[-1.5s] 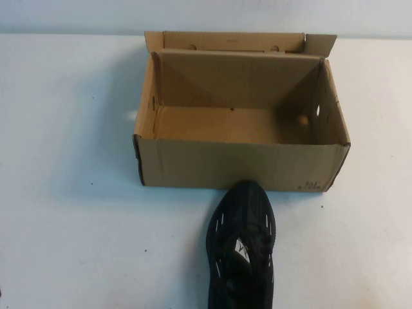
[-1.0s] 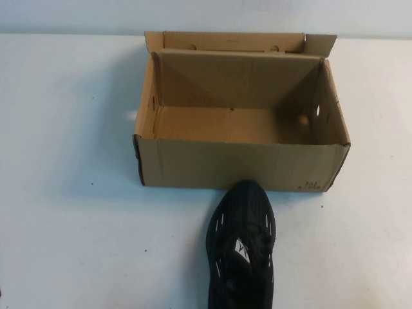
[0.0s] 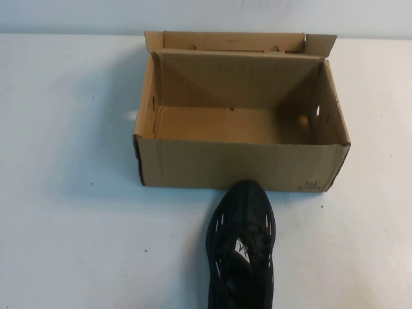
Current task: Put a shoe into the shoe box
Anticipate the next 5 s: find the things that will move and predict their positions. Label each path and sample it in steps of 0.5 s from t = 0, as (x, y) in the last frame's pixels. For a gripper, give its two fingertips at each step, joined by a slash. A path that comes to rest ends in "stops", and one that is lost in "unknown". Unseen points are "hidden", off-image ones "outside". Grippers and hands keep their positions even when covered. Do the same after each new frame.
robot's left gripper: outside outside outside outside outside outside outside outside (50, 223)/(51, 223) (52, 227)/(52, 227) (52, 227)/(52, 227)
robot's right gripper: outside outside outside outside outside outside outside outside (307, 219)/(310, 216) (238, 238)/(249, 213) (237, 271)/(248, 237)

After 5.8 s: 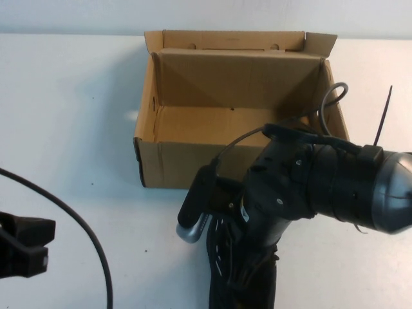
black sneaker: (242, 259) (211, 244) (182, 223) (159, 190) (142, 164) (158, 139) (173, 134) (169, 130) (170, 116) (175, 114) (164, 130)
robot's left gripper: (52, 230)/(52, 230) (53, 239)/(53, 239) (61, 218)/(90, 245) (71, 202)/(106, 256) (55, 165)/(94, 232) (59, 151)/(96, 204) (89, 123)/(120, 174) (126, 111)/(157, 156) (132, 108)/(157, 143) (140, 119)/(145, 125) (140, 143)/(142, 146)
robot's right gripper: (244, 252)/(246, 247) (226, 233)/(227, 231) (198, 180)/(200, 178) (184, 151)/(186, 150) (173, 123)/(175, 122) (193, 102)/(195, 101) (203, 107)/(205, 106) (197, 91)/(199, 90) (186, 85)/(187, 84) (182, 77)/(184, 77) (148, 61)/(173, 47)

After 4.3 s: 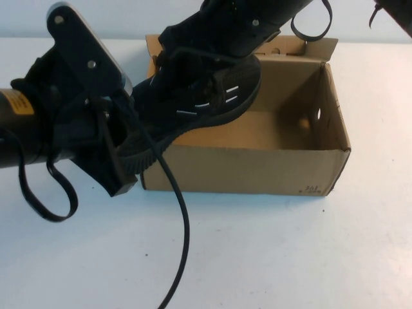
black sneaker: (179, 107) (168, 124) (158, 140) (162, 123) (171, 172) (187, 186) (202, 183) (218, 180) (234, 160) (246, 91) (232, 86)
robot's left gripper: (140, 118)/(146, 127) (140, 132)/(144, 137) (127, 130)/(129, 133) (124, 107)/(126, 111) (144, 160)/(144, 164) (156, 173)/(157, 177) (158, 167)/(159, 171) (152, 125)/(167, 162) (113, 77)/(157, 128) (100, 132)/(105, 136) (105, 193)/(105, 194)
robot's right gripper: (183, 75)/(184, 74) (168, 69)/(177, 66) (155, 40)/(178, 7) (222, 38)/outside (243, 173)/(254, 131) (213, 187)/(224, 143) (214, 173)/(217, 160) (217, 168)/(218, 163) (258, 147)/(260, 144) (260, 71)/(262, 67) (234, 69)/(236, 66)

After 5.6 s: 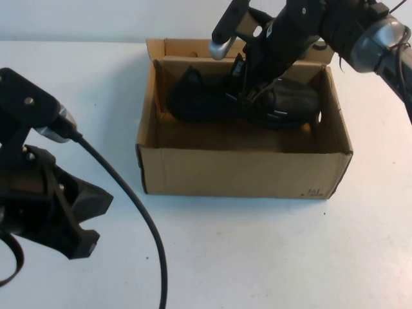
black sneaker: (242, 101) (236, 110) (233, 117) (232, 119) (232, 120) (232, 120) (232, 120) (231, 119) (231, 119) (232, 118) (233, 115)
brown cardboard shoe box: (243, 122) (244, 120) (246, 117) (247, 117) (247, 117) (247, 117) (246, 117) (245, 116) (245, 116) (245, 115) (247, 108)
robot's left gripper: (107, 197)/(107, 197) (107, 196)/(107, 196) (107, 199)/(107, 199) (107, 203)/(107, 203) (159, 126)/(159, 126) (205, 111)/(205, 111) (209, 135)/(209, 135) (209, 137)/(209, 137) (209, 138)/(209, 139) (210, 144)/(210, 144) (211, 148)/(211, 148)
robot's right gripper: (244, 84)/(245, 82) (238, 99)/(239, 97) (234, 97)/(237, 92) (237, 90)/(250, 77) (239, 98)/(239, 98) (244, 123)/(244, 123) (245, 125)/(245, 125) (248, 130)/(248, 130) (258, 144)/(258, 144) (271, 142)/(271, 142) (272, 126)/(272, 126)

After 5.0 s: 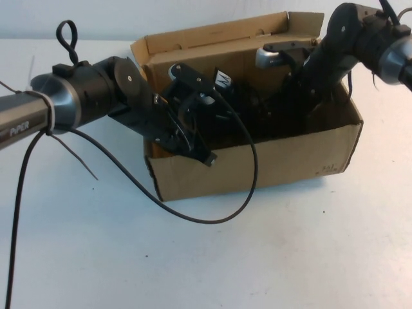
black sneaker: (233, 115) (233, 125) (222, 122) (217, 120) stops
brown cardboard shoe box: (247, 108) (241, 118) (227, 117) (223, 116) stops
robot's left gripper: (211, 148)/(211, 148) (205, 156)/(206, 157) (186, 152)/(186, 153) (199, 99)/(199, 99) (163, 106)/(163, 106) (104, 281)/(104, 281) (17, 181)/(17, 181) (14, 176)/(14, 176) (14, 182)/(14, 182) (12, 169)/(12, 170) outside
robot's right gripper: (272, 126)/(272, 126) (266, 121)/(266, 121) (273, 80)/(273, 80) (275, 22)/(275, 22) outside outside outside outside outside stops

